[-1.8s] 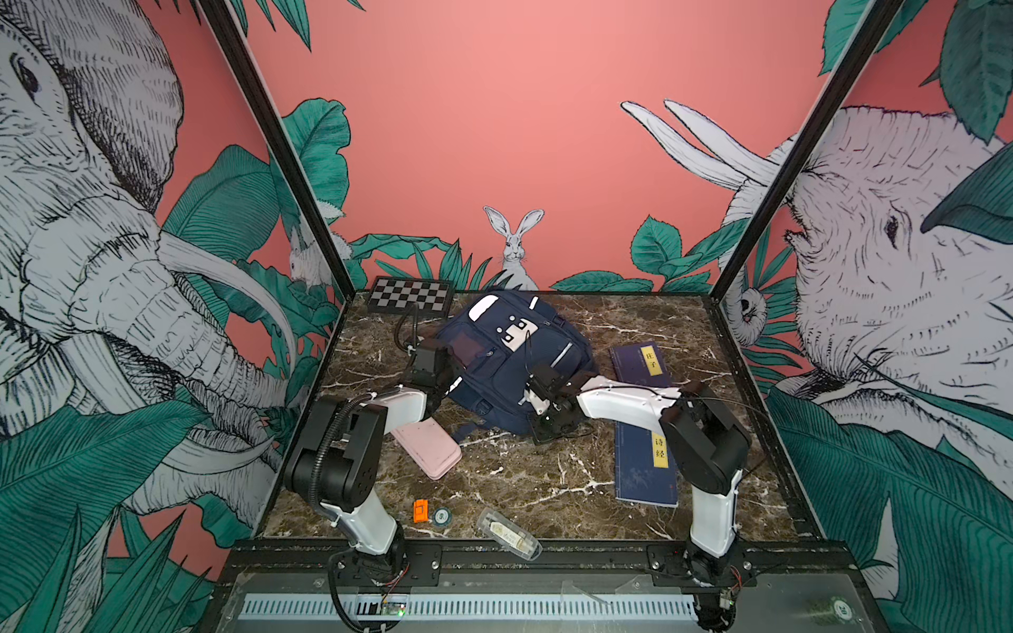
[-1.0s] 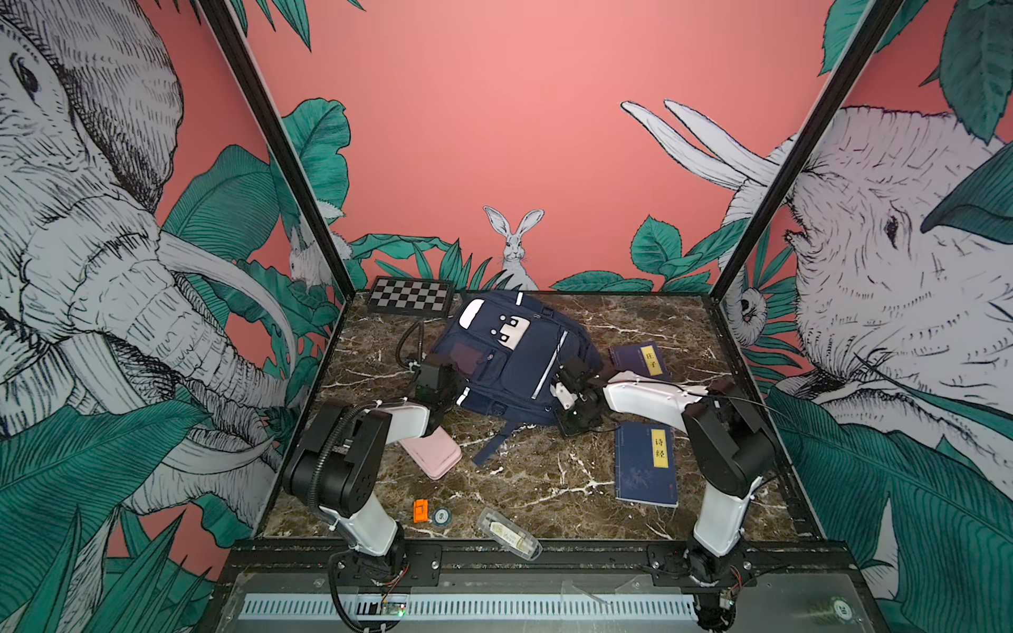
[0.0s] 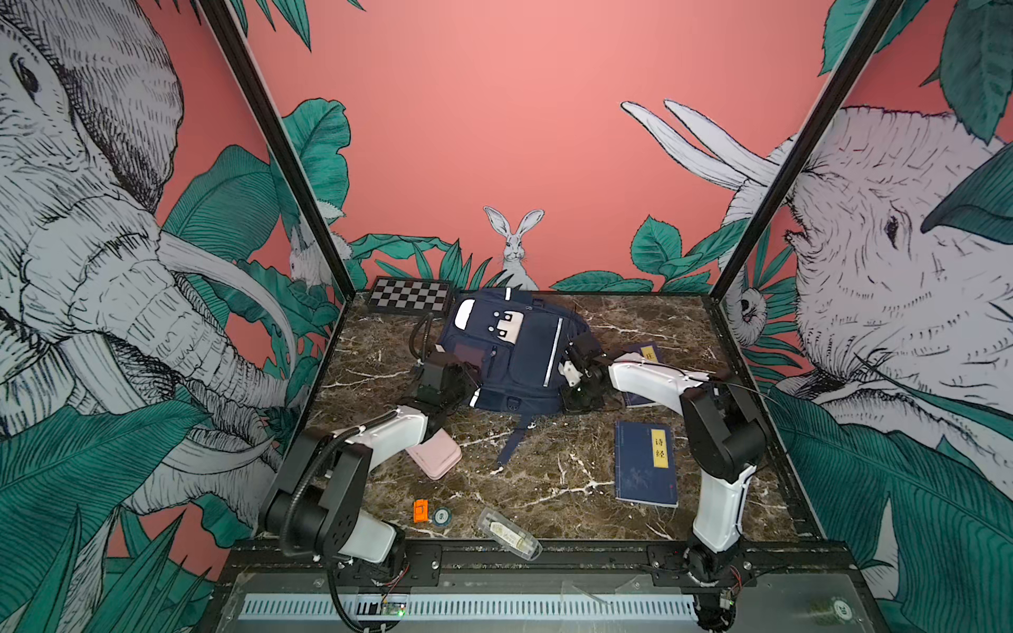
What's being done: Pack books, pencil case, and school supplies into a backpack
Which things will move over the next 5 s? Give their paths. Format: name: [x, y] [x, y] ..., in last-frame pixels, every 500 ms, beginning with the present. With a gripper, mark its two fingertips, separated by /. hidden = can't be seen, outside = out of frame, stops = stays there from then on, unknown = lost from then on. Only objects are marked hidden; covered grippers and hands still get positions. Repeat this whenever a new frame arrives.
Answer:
left gripper: [462, 375]/[470, 383] [504, 359]/[508, 367] [526, 362]/[527, 370] [526, 364]/[528, 371] [531, 372]/[531, 378] [543, 391]/[538, 397] [551, 398]/[545, 404] [549, 387]/[544, 392] [540, 374]/[535, 379] [532, 369]/[527, 374] [528, 370]/[524, 375]
right gripper: [567, 404]/[573, 408] [569, 415]/[576, 420] [571, 416]/[577, 421] [572, 416]/[577, 420] [575, 414]/[581, 418] [578, 411]/[584, 416] [580, 412]/[587, 417] [569, 419]/[575, 424] [550, 418]/[555, 423] [531, 416]/[535, 422] [532, 413]/[537, 420]

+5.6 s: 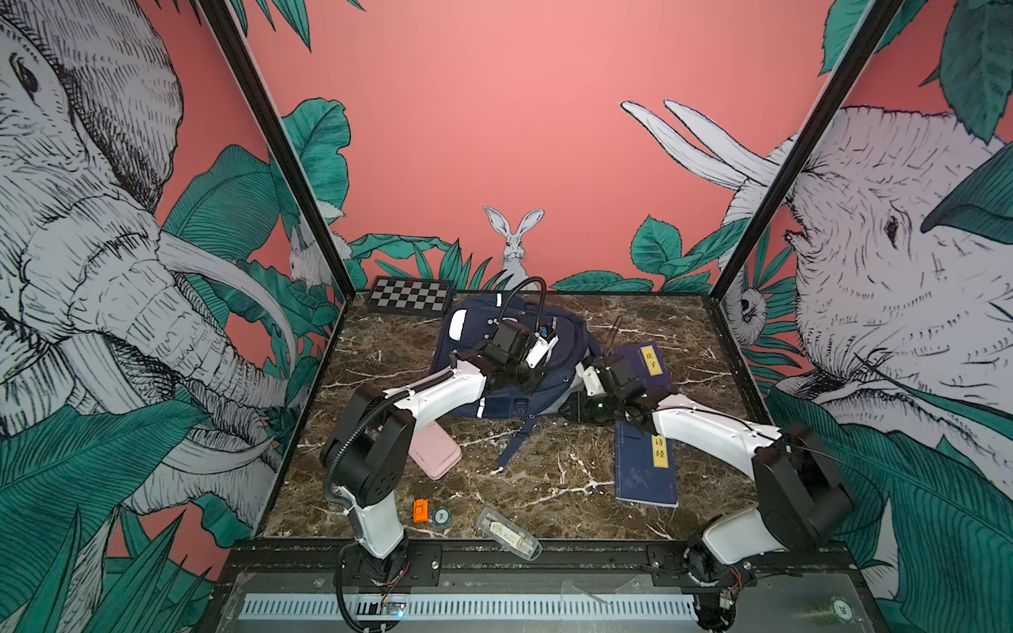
left gripper: [532, 380]/[527, 385] [524, 396]/[519, 400] [524, 397]/[519, 402] [518, 391]/[514, 395] [515, 381]/[510, 387] [555, 391]/[548, 405] [582, 403]/[575, 420] [600, 417]/[594, 432] [617, 432]/[613, 445] [628, 438]/[625, 451] [628, 436]/[624, 449]
right gripper: [570, 410]/[575, 418] [600, 367]/[603, 375] [594, 367]/[597, 375] [589, 397]/[592, 406] [582, 425]/[585, 438] [623, 431]/[628, 448] [644, 438]/[649, 456] [647, 445]/[651, 462] [649, 452]/[653, 469] stops

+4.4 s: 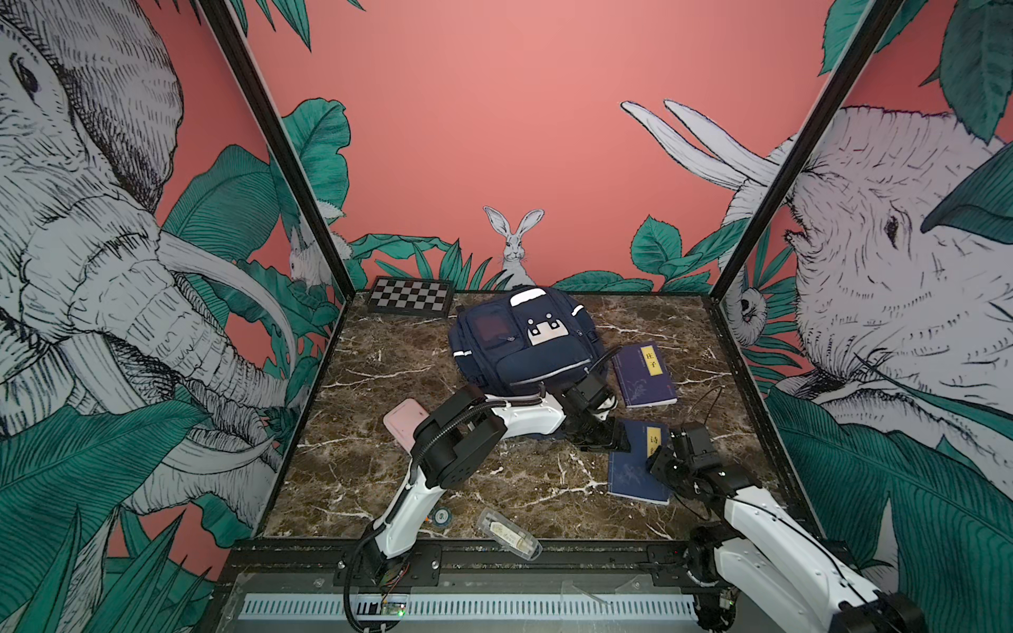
blue book with yellow label: [639, 461] [643, 459] [630, 451] [629, 450] [627, 448] [634, 450] [639, 448] [634, 430] [626, 408] [619, 386] [613, 370]
left gripper: [628, 438]/[625, 451] [625, 435]/[622, 448] [644, 442]/[635, 457] [622, 427]/[615, 444] [617, 430]/[610, 446] [626, 432]/[621, 447] [631, 428]/[625, 444] [624, 414]/[618, 427] [614, 397]/[610, 408] [605, 380]/[602, 388] [600, 367]/[597, 375]
right gripper: [649, 459]/[654, 473] [649, 459]/[654, 473] [649, 457]/[654, 472] [651, 459]/[656, 473] [647, 455]/[652, 470] [647, 452]/[652, 466] [647, 451]/[652, 465] [643, 433]/[648, 448] [638, 410]/[643, 426] [633, 388]/[637, 405] [627, 387]/[632, 401]

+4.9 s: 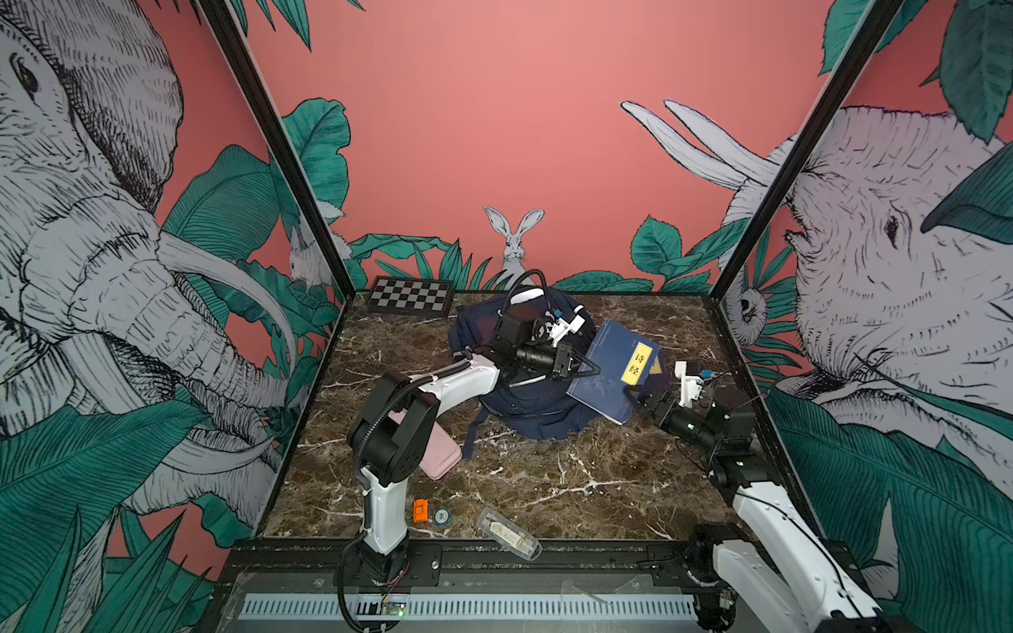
blue book with yellow label: [613, 370] [614, 369] [612, 372] [622, 377] [632, 386] [635, 397] [639, 408] stops
left gripper: [600, 367]/[597, 375] [600, 366]/[597, 374] [599, 368]/[596, 376] [574, 379]/[567, 390] [561, 388]/[551, 400] [568, 393]/[557, 405] [575, 398]/[562, 410] [576, 394]/[564, 405] [579, 391]/[567, 402] [585, 391]/[572, 403] [586, 395]/[575, 405]
right gripper: [627, 389]/[632, 402] [627, 379]/[632, 395] [625, 378]/[630, 391] [632, 384]/[636, 392] [640, 392]/[643, 400] [643, 402]/[646, 409] [647, 411]/[650, 419] stops

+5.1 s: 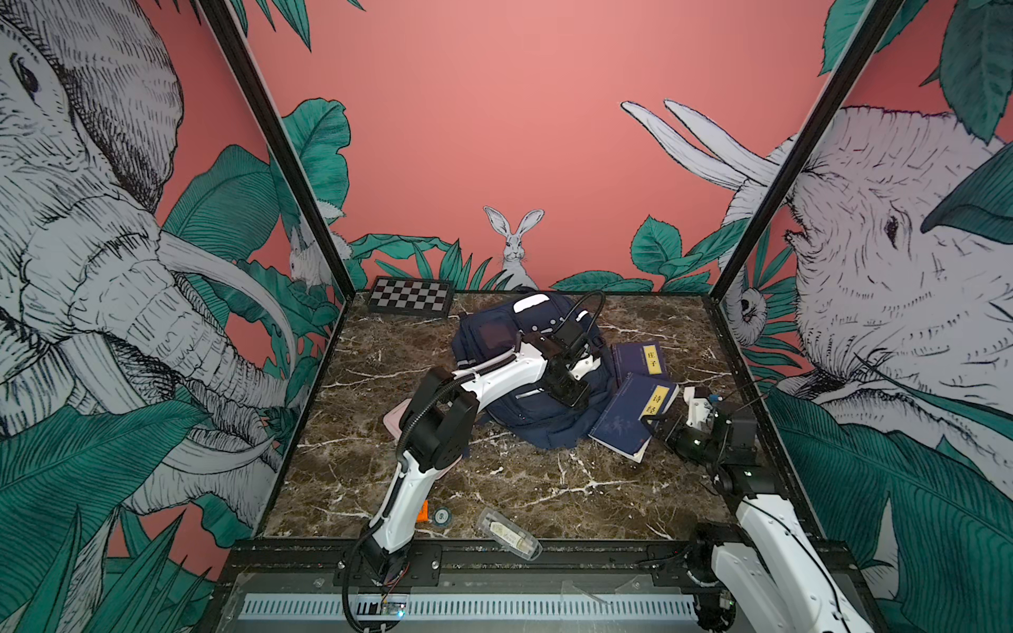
blue book with yellow label: [635, 415] [633, 413] [624, 406] [600, 389] [570, 358] hidden hidden hidden hidden hidden hidden
left gripper: [586, 396]/[576, 405] [582, 394]/[575, 401] [581, 371]/[574, 377] [578, 350]/[572, 357] [579, 343]/[573, 350] [579, 340]/[573, 346] [570, 343]/[564, 350] [557, 347]/[551, 354] [543, 364]/[537, 370] [571, 362]/[565, 372] [599, 360]/[594, 373]
right gripper: [643, 418]/[646, 426] [641, 415]/[645, 423] [632, 409]/[636, 417] [610, 392]/[613, 400] [581, 361]/[584, 369] [566, 367]/[569, 375] [555, 372]/[558, 384] [548, 369]/[553, 385] [603, 375]/[598, 394] [625, 370]/[623, 388] [647, 365]/[648, 382]

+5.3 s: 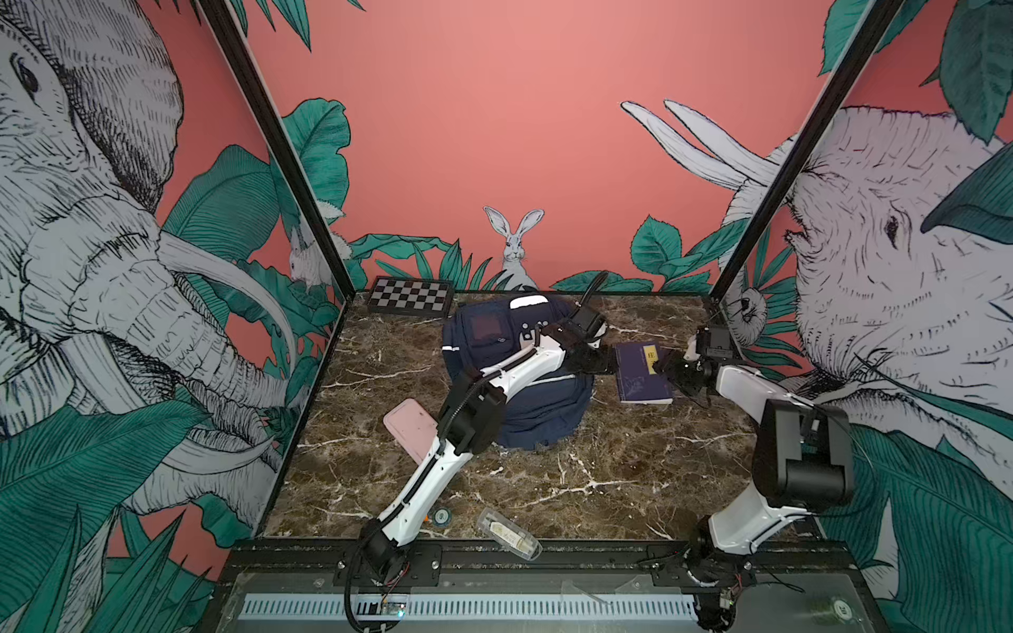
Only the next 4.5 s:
purple book with yellow label: [643, 372] [641, 372] [636, 373] [636, 375] [643, 377] [643, 377] [638, 378] [634, 357] [627, 344] [627, 365]
left gripper: [616, 359]/[611, 373] [620, 358]/[615, 372] [624, 358]/[619, 370] [624, 359]/[619, 371] [627, 360]/[623, 371] [630, 364]/[625, 374] [630, 370]/[625, 379] [628, 354]/[624, 362] [620, 346]/[616, 353] [619, 364]/[614, 372]
right gripper: [660, 362]/[663, 378] [656, 362]/[660, 377] [649, 364]/[654, 377] [647, 367]/[652, 378] [652, 367]/[657, 378] [653, 369]/[658, 382] [651, 372]/[656, 387] [649, 370]/[655, 387] [641, 368]/[650, 387] [637, 359]/[646, 378]

